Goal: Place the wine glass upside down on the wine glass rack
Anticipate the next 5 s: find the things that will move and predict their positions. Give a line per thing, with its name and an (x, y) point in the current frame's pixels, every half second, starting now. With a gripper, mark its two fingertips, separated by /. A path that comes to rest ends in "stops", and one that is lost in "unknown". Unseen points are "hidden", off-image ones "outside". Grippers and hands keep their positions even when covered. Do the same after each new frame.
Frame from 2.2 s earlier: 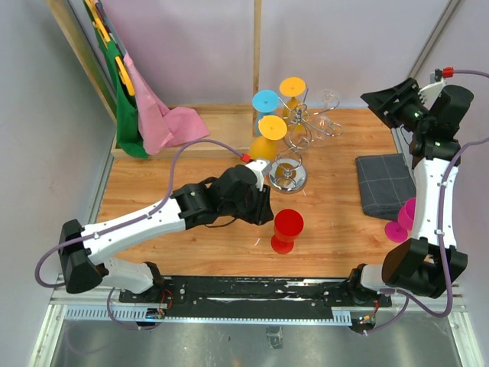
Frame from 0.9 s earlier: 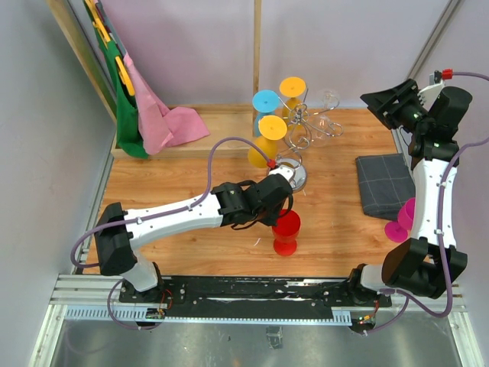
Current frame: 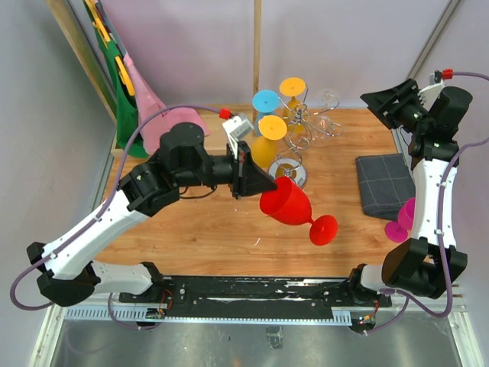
red wine glass: (294, 209) (286, 141) (249, 93) (240, 75) (239, 72) (240, 72) (244, 69) (271, 57) (312, 46) (333, 60) (342, 87)
robot's left gripper: (277, 183)/(277, 183) (261, 118)/(261, 118) (234, 80)/(234, 80) (226, 66)/(226, 66) (227, 65)/(227, 65) (229, 68)/(229, 68) (234, 69)/(225, 67) (229, 77)/(220, 76) (231, 81)/(224, 80) (233, 89)/(229, 88) (234, 94)/(232, 92)
robot's right gripper: (363, 96)/(369, 105) (359, 86)/(366, 92) (332, 82)/(334, 77) (307, 89)/(300, 81) (294, 87)/(284, 78) (285, 77)/(283, 76) (282, 79)/(281, 79) (298, 74)/(298, 73) (323, 58)/(323, 57) (356, 60)/(357, 60) (364, 106)/(365, 107)

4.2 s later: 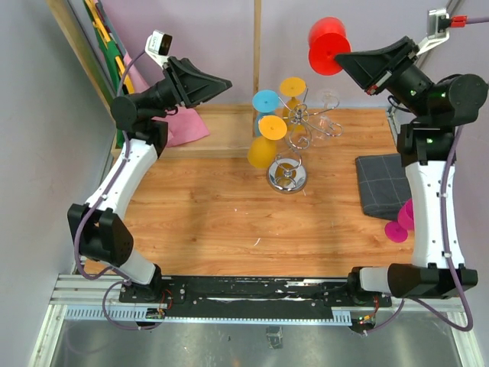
red wine glass: (329, 46) (337, 73) (346, 100) (352, 122) (343, 125) (334, 129) (329, 133) (331, 138) (337, 140) (341, 138) (340, 143)
robot's left gripper: (230, 83)/(226, 83) (234, 93)/(231, 92) (234, 96)/(232, 95) stops
robot's right gripper: (336, 55)/(336, 55) (366, 80)/(366, 80) (357, 118)/(358, 119) (352, 110)/(352, 110) (344, 113)/(345, 114) (338, 117)/(338, 118) (332, 121)/(332, 121) (332, 127)/(333, 127) (341, 131)/(341, 132) (346, 127)/(346, 127) (346, 119)/(346, 120)

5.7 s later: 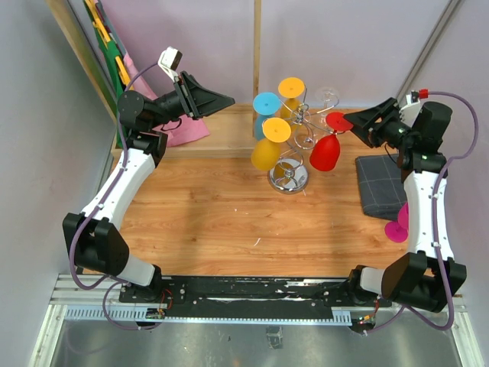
magenta wine glass: (404, 219) (404, 219) (404, 219) (404, 219) (404, 219) (404, 219) (404, 219) (403, 219) (410, 205) (424, 132) (378, 54)
robot's left gripper: (234, 100)/(232, 99) (236, 102)/(235, 100) (244, 108)/(248, 106) (262, 130)/(266, 129) (262, 133)/(267, 133) (264, 136)/(268, 135) (263, 136)/(268, 136) (264, 136)/(269, 136) (264, 136)/(269, 136) (262, 125)/(267, 125) (263, 116)/(268, 115)
robot's right gripper: (345, 116)/(349, 126) (361, 123)/(368, 135) (386, 141)/(404, 152) (401, 180)/(423, 190) (399, 191)/(422, 201) (391, 199)/(413, 208) (394, 201)/(407, 207) (400, 204)/(401, 205) (406, 193)/(406, 193) (423, 122)/(423, 122) (380, 51)/(381, 51)

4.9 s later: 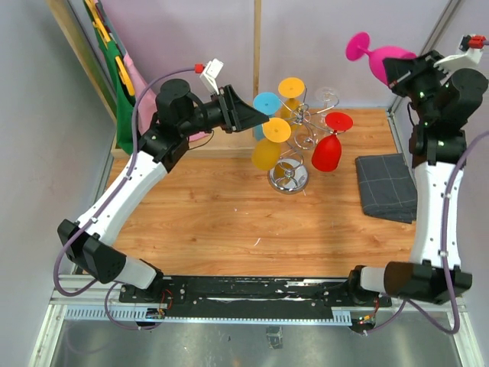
magenta wine glass: (383, 60) (341, 29) (306, 36) (291, 47) (275, 58) (265, 67) (261, 67) (252, 71) (262, 93) (289, 135) (304, 165)
robot's left gripper: (263, 118)/(268, 117) (260, 97)/(261, 96) (259, 82)/(251, 81) (231, 71)/(217, 71) (231, 68)/(217, 67) (223, 63)/(216, 63) (216, 64)/(216, 64) (212, 64)/(212, 64) (218, 85)/(218, 85) (272, 123)/(272, 123) (298, 152)/(298, 152)
robot's right gripper: (386, 59)/(386, 59) (359, 14)/(359, 14) (335, 34)/(334, 33) (318, 50)/(318, 49) (304, 60)/(304, 59) (293, 69)/(292, 69) (294, 70)/(289, 68) (305, 68)/(292, 62) (344, 52)/(338, 49) (357, 51)/(355, 48) (362, 52)/(361, 49)

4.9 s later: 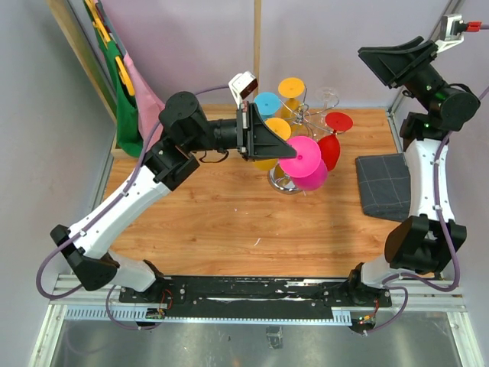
magenta wine glass: (304, 163) (306, 178) (312, 173) (314, 164) (315, 157) (313, 153) (303, 149) (296, 146) (296, 148) (300, 153) (303, 155)
robot's left gripper: (297, 151)/(297, 151) (310, 166)/(310, 166) (318, 158)/(318, 158) (321, 152)/(321, 152) (322, 141)/(322, 141) (319, 136)/(319, 136) (306, 129)/(306, 129) (299, 126)/(299, 126) (299, 133)/(299, 133) (306, 140)/(306, 140) (311, 144)/(311, 144)

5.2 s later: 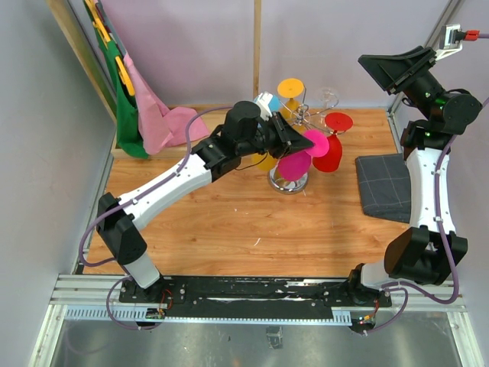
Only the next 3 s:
robot's left gripper: (311, 145)/(312, 144) (310, 150)/(313, 148) (298, 162)/(303, 158) (273, 150)/(287, 147) (247, 145)/(271, 144) (235, 142)/(259, 142) (233, 143)/(257, 143)
robot's right gripper: (362, 57)/(361, 56) (361, 57)/(361, 56) (361, 58)/(361, 57) (358, 62)/(359, 63) (353, 74)/(361, 78) (353, 109)/(372, 118) (355, 126)/(378, 139)

